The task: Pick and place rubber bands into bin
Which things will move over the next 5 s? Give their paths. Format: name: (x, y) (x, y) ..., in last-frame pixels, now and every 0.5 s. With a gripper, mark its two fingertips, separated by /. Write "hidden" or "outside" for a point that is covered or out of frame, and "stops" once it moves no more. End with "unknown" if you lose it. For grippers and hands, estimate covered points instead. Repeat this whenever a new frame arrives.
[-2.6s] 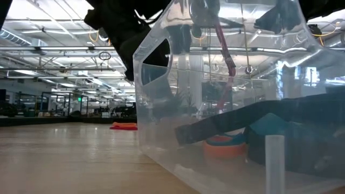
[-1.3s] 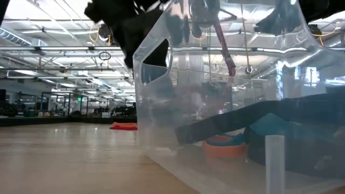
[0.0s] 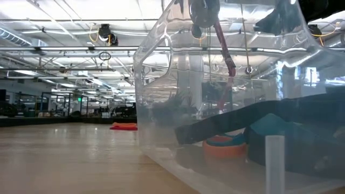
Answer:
clear plastic bin: (248, 102) (248, 102) (248, 102) (248, 102) (248, 102) (246, 102) (242, 103) (238, 103) stops
tan rubber band: hidden hidden (268, 13) (245, 66) (232, 97) (229, 96) (223, 100) (218, 104) stops
robot's left gripper: outside outside outside (246, 89)/(247, 88) (244, 103)/(249, 100) (243, 104)/(251, 99) (247, 85)/(268, 65) outside outside (204, 39)/(214, 26) (197, 106)/(211, 104)

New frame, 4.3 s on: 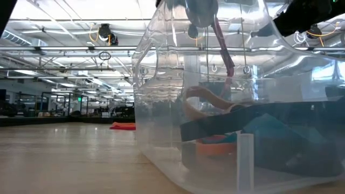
red-orange rubber band: hidden hidden hidden hidden hidden hidden hidden (198, 11) hidden hidden (273, 27)
robot's left gripper: (200, 11)/outside (202, 85)/(215, 79) (186, 113)/(200, 113) (189, 117)/(205, 118) (188, 129)/(203, 130) (194, 129)/(196, 130) (200, 101)/(201, 101) outside outside outside outside

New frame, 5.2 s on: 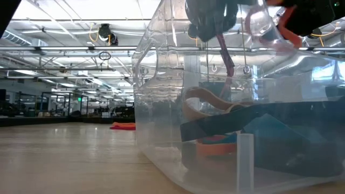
red-orange rubber band: (273, 27) (272, 62) (314, 98) (325, 105) stops
robot's left gripper: outside (288, 48)/(289, 46) (285, 53)/(293, 43) (251, 5)/outside outside (140, 1)/outside (141, 40)/(139, 39) (131, 100)/(128, 100) (133, 121)/(130, 122) (137, 120)/(135, 121) (136, 121)/(133, 122)

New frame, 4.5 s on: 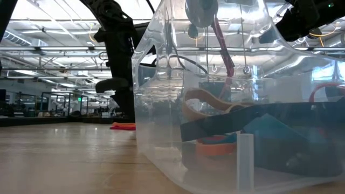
red rubber band: (125, 128) (125, 128) (125, 128) (125, 128) (125, 128) (126, 126) (132, 117) (143, 86) (154, 46) hidden hidden
robot's left gripper: (137, 120)/(135, 121) (136, 121)/(133, 122) (141, 119)/(136, 122) (139, 121)/(132, 122) (133, 135)/(126, 137) (130, 139)/(127, 140) (133, 137)/(133, 137) (154, 62)/(154, 62) outside outside outside
robot's right gripper: (261, 38)/(261, 40) (261, 38)/(261, 40) (261, 38)/(261, 40) (261, 38)/(261, 41) (261, 38)/(261, 41) (261, 47)/(262, 49) (259, 48)/(259, 50) (256, 37)/(257, 40) (258, 26)/(258, 30) stops

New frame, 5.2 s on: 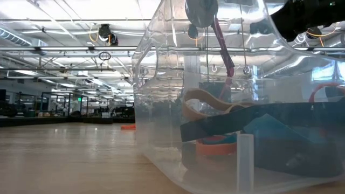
red rubber band: hidden hidden (287, 80) (280, 90) (274, 95) (280, 97) (290, 102) stops
robot's left gripper: outside outside outside (281, 93)/(281, 93) (281, 91)/(283, 90) (276, 90)/(297, 67) outside outside (129, 17)/(134, 12) (135, 70)/(142, 69) (132, 114)/(138, 114)

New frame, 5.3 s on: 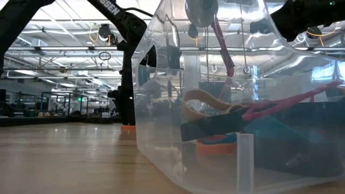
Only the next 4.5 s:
orange rubber band: (131, 127) (131, 127) (132, 116) (126, 36) hidden hidden hidden (221, 57) (259, 96) (258, 96)
robot's left gripper: (126, 127)/(132, 128) (130, 131)/(131, 131) (134, 114)/(134, 114) (133, 34)/(133, 34) outside outside outside (242, 39)/(242, 39) (240, 94)/(240, 94) (239, 95)/(240, 94)
robot's right gripper: (258, 25)/(258, 30) (258, 25)/(258, 30) (258, 25)/(258, 30) (258, 25)/(258, 30) (258, 22)/(257, 26) (258, 22)/(257, 26) (258, 24)/(258, 28) (258, 27)/(258, 31) (259, 32)/(259, 36) (259, 32)/(259, 36)

